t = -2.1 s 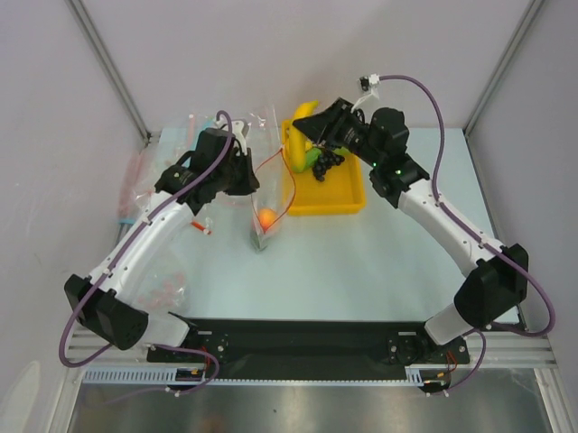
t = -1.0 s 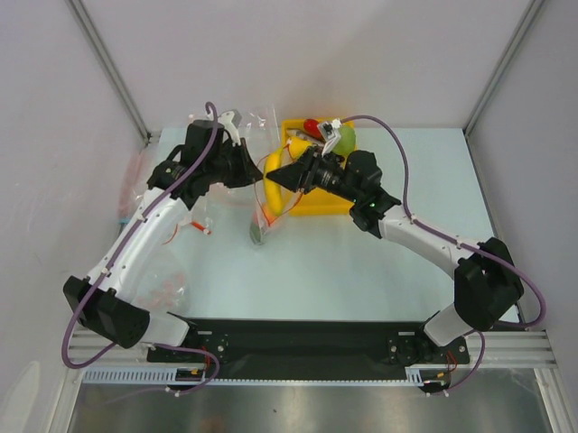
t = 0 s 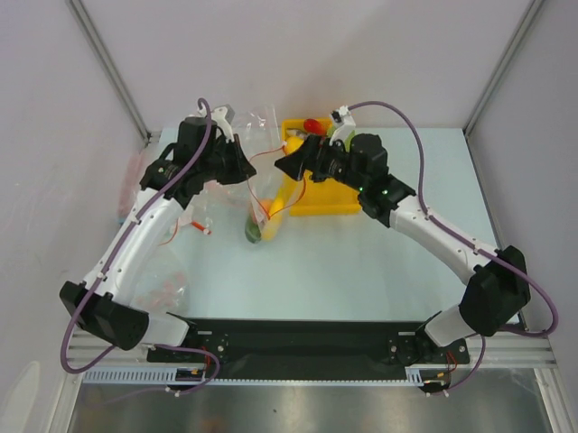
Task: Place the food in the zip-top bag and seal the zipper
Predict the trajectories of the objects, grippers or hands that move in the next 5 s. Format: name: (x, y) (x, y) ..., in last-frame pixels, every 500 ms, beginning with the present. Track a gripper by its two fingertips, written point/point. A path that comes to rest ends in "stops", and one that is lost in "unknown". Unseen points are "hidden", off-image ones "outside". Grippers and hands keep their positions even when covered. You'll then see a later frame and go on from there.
clear zip-top bag with orange zipper: (274, 191) (241, 198) (238, 203) (226, 209) (231, 202) (242, 199) (254, 204) (262, 207) (282, 207) (292, 214) (263, 214)
yellow banana: (275, 216) (240, 217) (242, 224) (227, 230) (235, 222) (245, 221) (257, 228) (263, 230) (292, 230) (304, 231) (267, 239)
green cabbage: (340, 138) (340, 138) (340, 138) (340, 138) (340, 138) (335, 143) (295, 140) (282, 185) (287, 185) (290, 187) (259, 198)
orange peach: (264, 210) (226, 212) (234, 220) (216, 226) (226, 217) (231, 217) (242, 219) (249, 219) (275, 222) (287, 225) (255, 231)
green mango: (253, 228) (213, 227) (224, 236) (202, 240) (213, 234) (221, 232) (228, 234) (238, 234) (264, 236) (278, 245) (238, 246)
robot's left gripper: (254, 171)/(254, 171) (227, 174)/(227, 174) (214, 185)/(215, 185) (205, 184)/(205, 184) (210, 179)/(210, 179) (225, 174)/(225, 174) (247, 183)/(247, 183) (252, 181)/(252, 181) (270, 180)/(270, 180) (279, 183)/(279, 183) (251, 179)/(251, 179)
robot's right gripper: (277, 162)/(297, 161) (321, 138)/(343, 147) (334, 127)/(361, 137) (337, 130)/(363, 135) (334, 139)/(359, 143) (340, 145)/(341, 145) (304, 142)/(305, 142) (291, 193)/(292, 192) (293, 189)/(296, 188) (279, 196)/(298, 191) (311, 147)/(332, 143)

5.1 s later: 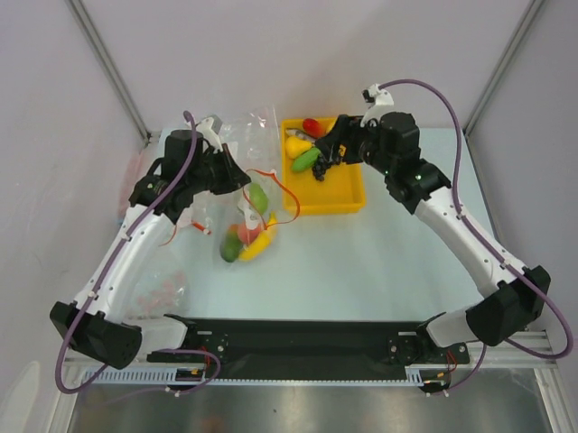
clear zip-top bag with orange zipper: (258, 214) (258, 218) (248, 218) (248, 217) (247, 217) (255, 216) (263, 214) (270, 211) stops
yellow banana: (261, 241) (264, 244) (250, 244) (250, 245) (249, 245) (257, 244) (264, 243) (270, 240) stops
green cabbage: (254, 199) (254, 206) (246, 203) (249, 205) (250, 205) (255, 204) (261, 203) (271, 196) stops
dark grape bunch: (326, 164) (326, 164) (326, 164) (325, 166) (324, 166) (308, 162) (292, 165) (285, 196) (285, 215) stops
orange peach: (249, 232) (252, 236) (239, 235) (242, 235) (241, 234) (248, 233) (255, 232) (261, 227) stops
green mango: (231, 245) (237, 253) (222, 247) (222, 245) (221, 244) (229, 244) (236, 243) (243, 235) stops
robot's left gripper: (249, 179)/(249, 179) (236, 183)/(236, 183) (235, 184)/(235, 184) (234, 184)/(234, 184) (235, 185)/(235, 185) (241, 184)/(241, 184) (251, 180)/(251, 180) (263, 171)/(263, 171) stops
robot's right gripper: (317, 141)/(340, 140) (320, 137)/(345, 148) (318, 156)/(338, 167) (319, 165)/(331, 172) (325, 167)/(325, 167) (306, 138)/(306, 138) (295, 150)/(296, 150) (281, 180)/(288, 178) (310, 177)/(323, 176) (302, 206)/(315, 203) (310, 219)/(310, 219)

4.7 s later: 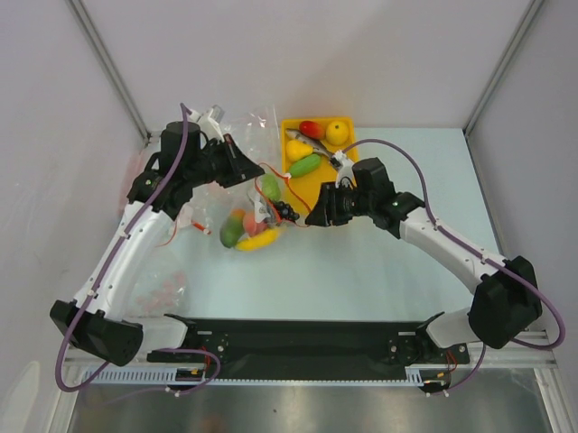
clear zip-top bag with orange zipper: (265, 209) (279, 212) (301, 239) (295, 237) (296, 240) (298, 241) (301, 243) (301, 243) (301, 243) (301, 238) (297, 235)
yellow banana: (258, 240) (283, 245) (318, 250) (306, 257) (301, 262) (300, 263) (302, 264) (303, 264) (303, 264) (301, 261) (289, 255)
green cabbage: (266, 190) (276, 196) (290, 222) (295, 221) (306, 228) (309, 234) (308, 235) (308, 235) (308, 235) (305, 231) (315, 239)
dark grape bunch: (284, 212) (290, 215) (291, 230) (287, 232) (288, 234) (290, 235) (294, 237) (294, 237) (294, 237) (296, 235) (299, 234)
orange peach: (255, 224) (273, 231) (305, 253) (305, 256) (306, 259) (306, 262) (310, 264) (310, 264) (310, 264) (308, 262) (301, 261)
green mango: (232, 229) (255, 243) (307, 270) (295, 272) (288, 275) (284, 275) (285, 276) (285, 276) (285, 276) (285, 272) (281, 265)
robot's left gripper: (263, 170)/(263, 170) (268, 177)/(268, 177) (279, 215)/(279, 215) (279, 212)/(279, 212) (293, 209)/(293, 209) (295, 213)/(295, 213) (295, 214)/(295, 214) (294, 214)/(294, 214) (295, 215)/(295, 215) (296, 209)/(296, 209) (288, 188)/(302, 192)
robot's right gripper: (306, 221)/(313, 219) (309, 211)/(309, 211) (298, 213)/(298, 213) (300, 216)/(300, 216) (298, 223)/(298, 223) (301, 214)/(307, 212) (330, 190)/(339, 189) (328, 205)/(339, 198) (316, 197)/(321, 189) (314, 191)/(314, 191) (320, 193)/(320, 193)

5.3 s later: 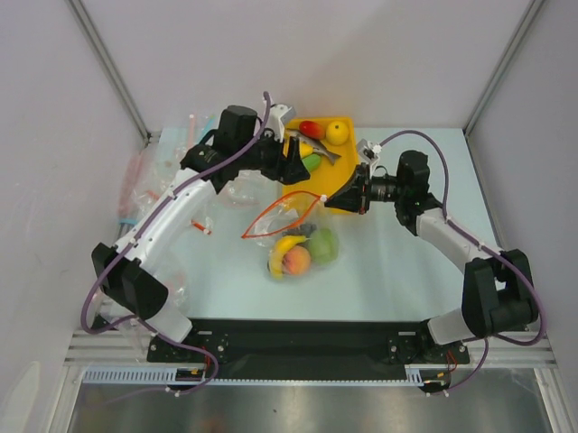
clear zip-top bag with orange zipper: (295, 234) (296, 240) (296, 244) (296, 244) (297, 244) (296, 244) (294, 244) (292, 243) (300, 242) (312, 237) (328, 227)
yellow banana: (282, 251) (284, 253) (285, 254) (285, 255) (286, 257) (286, 257) (284, 256) (281, 254) (287, 252) (297, 248) (310, 238)
green cabbage: (322, 245) (323, 247) (323, 248) (323, 249) (323, 249) (323, 249) (321, 250) (321, 251) (329, 249) (339, 239) (350, 228)
dark grape bunch: (301, 233) (301, 235) (301, 236) (300, 237) (300, 238) (300, 238) (298, 238) (299, 238) (306, 237) (314, 229) (327, 220)
orange peach: (296, 260) (298, 263) (299, 265) (299, 266) (300, 266) (300, 266) (297, 267) (294, 267) (301, 265) (313, 257) (326, 245)
robot's left gripper: (294, 168)/(310, 176) (319, 187)/(324, 204) (326, 197)/(327, 209) (321, 200)/(323, 216) (324, 213)/(324, 215) (324, 215)/(324, 215) (326, 214)/(326, 214) (326, 212)/(326, 212) (324, 210)/(324, 210) (317, 211)/(317, 211) (300, 218)/(300, 218)
robot's right gripper: (324, 203)/(324, 203) (326, 212)/(326, 212) (324, 214)/(324, 214) (323, 215)/(323, 215) (323, 216)/(323, 216) (322, 221)/(323, 213) (319, 224)/(321, 215) (320, 219)/(320, 219) (325, 215)/(325, 215) (335, 206)/(335, 206) (356, 186)/(356, 186)

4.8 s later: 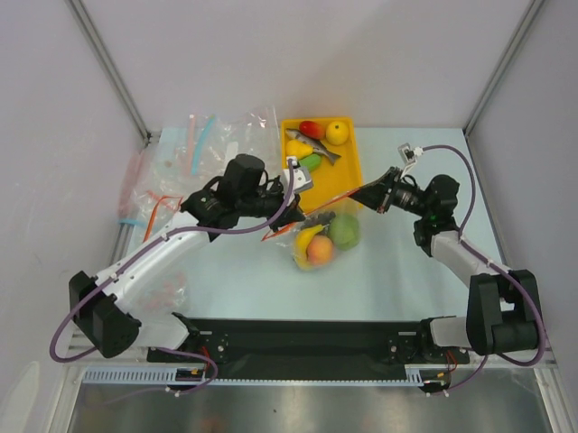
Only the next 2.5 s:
clear zip-top bag with orange zipper: (321, 231) (342, 220) (343, 216) stops
yellow banana: (303, 243) (322, 228) (323, 225) stops
green cabbage: (344, 231) (361, 223) stops
dark grape bunch: (320, 223) (341, 214) stops
orange peach: (320, 250) (338, 236) (339, 233) stops
robot's left gripper: (304, 216)/(304, 216) (292, 219)/(292, 219) (278, 194)/(297, 215) (224, 174)/(257, 172) (215, 216)/(242, 209) (220, 238)/(243, 231)
robot's right gripper: (349, 191)/(349, 191) (378, 177)/(378, 177) (384, 160)/(391, 170) (406, 139)/(413, 161) (401, 186)/(411, 209) (398, 208)/(412, 231)

